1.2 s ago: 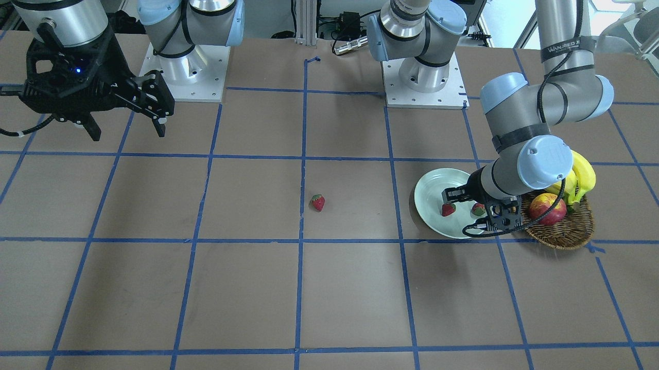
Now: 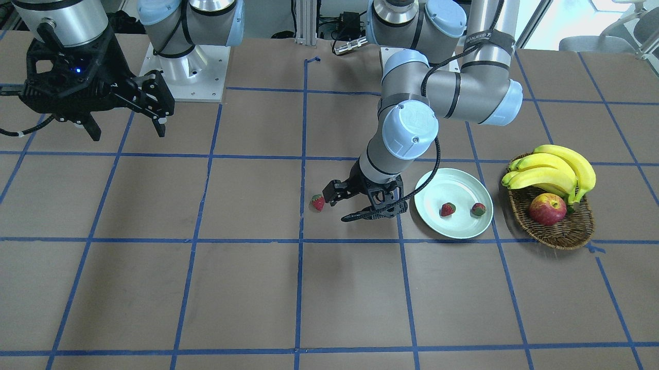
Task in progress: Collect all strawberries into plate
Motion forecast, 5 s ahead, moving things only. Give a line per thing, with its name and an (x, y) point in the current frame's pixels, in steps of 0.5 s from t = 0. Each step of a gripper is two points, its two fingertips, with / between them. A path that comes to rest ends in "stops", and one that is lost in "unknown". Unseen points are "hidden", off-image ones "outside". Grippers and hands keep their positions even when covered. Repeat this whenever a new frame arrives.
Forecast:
red strawberry: (318, 202) (318, 202) (340, 206) (364, 211) (388, 215) (426, 211) (459, 209) (467, 217) (466, 220) stops
robot's left gripper: (365, 195)/(331, 203) (335, 196)/(305, 207) (329, 197)/(305, 207) (324, 205)/(314, 209) (384, 213)/(372, 217) (450, 204)/(438, 207) (464, 201)/(451, 204) (482, 200)/(446, 206) (491, 189)/(447, 191) (479, 146)/(431, 147) (472, 127)/(425, 127)

